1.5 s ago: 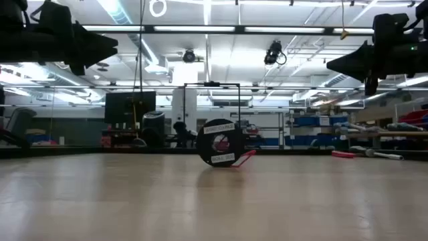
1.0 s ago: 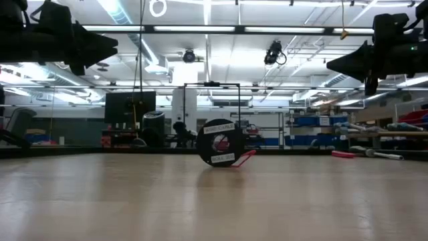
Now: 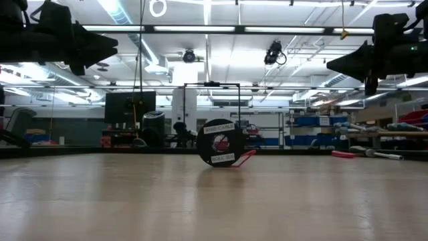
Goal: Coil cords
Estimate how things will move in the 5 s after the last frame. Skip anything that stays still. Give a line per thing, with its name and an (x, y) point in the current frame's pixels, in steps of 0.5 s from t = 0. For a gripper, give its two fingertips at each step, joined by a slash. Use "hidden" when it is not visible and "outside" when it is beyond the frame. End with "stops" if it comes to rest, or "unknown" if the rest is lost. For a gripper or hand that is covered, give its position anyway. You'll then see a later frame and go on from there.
robot's left gripper: (117, 51)/(117, 44) (117, 51)/(117, 44) (117, 51)/(117, 44) (117, 51)/(117, 44) (116, 48)/(117, 40) (119, 54)/(119, 43) (148, 63)/(148, 51) (189, 57)/(190, 44) (207, 80)/(211, 67) (200, 107)/(205, 97) (185, 122)/(186, 114)
robot's right gripper: (327, 67)/(327, 67) (327, 67)/(327, 67) (327, 65)/(327, 65) (331, 38)/(331, 39) (323, 58)/(323, 59) (315, 77)/(315, 78) (296, 83)/(295, 85) (293, 92)/(288, 97) (289, 82)/(285, 87) (260, 97)/(256, 102) (240, 123)/(238, 125)

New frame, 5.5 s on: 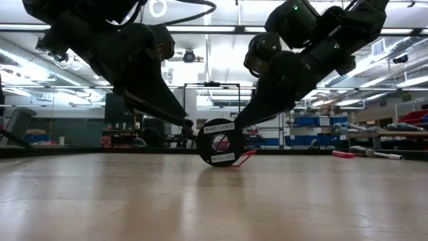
black wire spool with white labels: (221, 143) (221, 143) (220, 143) (221, 126) (223, 84) (220, 40) (217, 4) stops
red cord: (227, 147) (227, 147) (227, 147) (226, 130) (225, 89) (220, 46) (216, 10) (215, 6) stops
robot's left gripper: (182, 125)/(184, 119) (183, 124)/(185, 117) (185, 116)/(189, 111) (185, 112)/(188, 107) (194, 96)/(202, 89) (205, 58)/(213, 46) (209, 30)/(216, 14) (221, 18)/outside (218, 22)/(226, 3) (222, 17)/(223, 16) (218, 32)/(218, 32)
robot's right gripper: (234, 128)/(233, 129) (232, 130)/(232, 131) (236, 136)/(236, 136) (236, 130)/(236, 130) (243, 73)/(243, 73) (235, 20)/(235, 20) (233, 2)/(233, 2) outside stops

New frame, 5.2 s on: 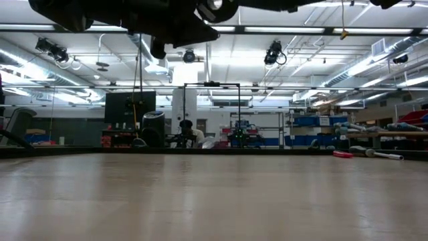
black wire spool with white labels: (217, 4) (225, 29) (223, 24) (222, 19) (220, 13) (242, 54) (251, 66) (237, 19) (246, 32) (256, 45) (265, 58)
red cord: (215, 7) (219, 24) (217, 25) (216, 25) (215, 25) (234, 47) (240, 47) (224, 21) (236, 32) (248, 42) (260, 52)
robot's left gripper: (217, 35)/(217, 35) (201, 24)/(201, 24) (201, 13)/(201, 13) (212, 29)/(212, 29) (204, 76)/(204, 76) (186, 43)/(186, 43) outside (185, 37)/(185, 37) (179, 64)/(179, 64) (171, 39)/(171, 39) outside
robot's right gripper: (237, 1)/(237, 1) (244, 27)/(244, 27) (243, 42)/(243, 42) (241, 29)/(241, 29) (237, 15)/(237, 15) (260, 48)/(260, 48) (264, 59)/(264, 59) (251, 16)/(251, 16) outside (264, 18)/(264, 18) (282, 50)/(282, 50)

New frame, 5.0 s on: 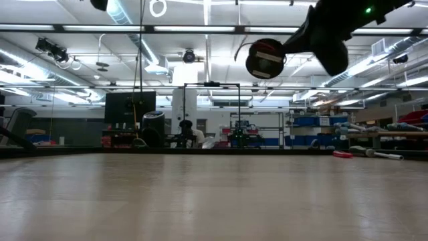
black wire spool with white labels: (265, 58) (264, 64) (247, 14) hidden hidden (275, 47) (285, 83) (278, 75) (271, 46) (264, 17) (265, 12)
red cord: (260, 52) (245, 39) (234, 33) (212, 56) (203, 69) (212, 72) (221, 93) (211, 136) (212, 122) (213, 107) (214, 107)
robot's left gripper: outside outside (169, 19)/(169, 19) (155, 76)/(155, 76) (146, 83)/(146, 83) (160, 30)/(160, 30) (173, 5)/(174, 5) (185, 24)/(195, 13) (203, 47)/(217, 43) (221, 41)/(235, 36) (230, 54)/(244, 47)
robot's right gripper: (282, 50)/(282, 50) (276, 56)/(276, 56) (260, 11)/(260, 11) outside outside (300, 49)/(300, 49) (304, 79)/(304, 79) (285, 58)/(285, 58) (279, 14)/(279, 14) (282, 8)/(282, 8) (284, 2)/(284, 2)

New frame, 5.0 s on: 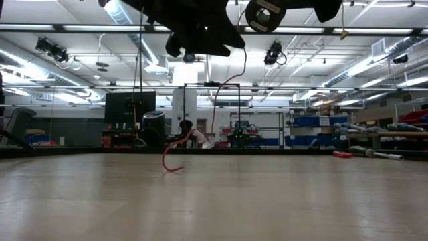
black wire spool with white labels: (265, 12) (261, 3) (262, 9) (263, 15) (264, 27) (258, 25) (254, 2) (274, 26) (298, 87) (297, 71) hidden
red cord: (214, 107) (206, 100) (206, 100) (206, 99) (207, 92) (201, 88) (181, 95) (173, 76) (194, 47) (183, 52) (181, 65)
robot's left gripper: (230, 54)/(244, 47) (234, 67)/(245, 58) (224, 82)/(233, 79) (221, 88)/(221, 88) (223, 36)/(223, 36) outside (177, 72)/(177, 72) (150, 61)/(150, 61) outside outside (185, 2)/(185, 2)
robot's right gripper: (284, 2)/(284, 2) outside outside outside (283, 21)/(283, 21) (272, 24)/(272, 24) outside (299, 17)/(299, 17) (314, 77)/(314, 77) (309, 65)/(309, 65) (315, 47)/(315, 47)

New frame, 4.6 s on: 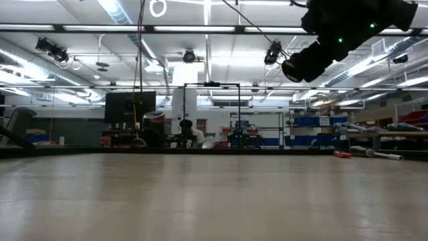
black wire spool with white labels: (296, 68) hidden hidden hidden hidden (278, 10) hidden hidden hidden hidden (254, 8)
red cord: (181, 54) (181, 67) (181, 81) (181, 85) (191, 98) (209, 120) (218, 126) (218, 120) (214, 121) (200, 119) (199, 111)
robot's left gripper: outside (186, 17)/(186, 17) (178, 65)/(178, 65) (164, 61)/(164, 61) (173, 54)/(180, 57) (195, 41)/(200, 28) (214, 32)/(226, 16) (217, 40)/(231, 31) (223, 28)/(231, 23) (227, 21)/(227, 21) outside
robot's right gripper: (309, 61)/(309, 61) (316, 42)/(316, 42) outside outside outside (288, 3)/(288, 3) outside outside outside outside (272, 11)/(272, 11)

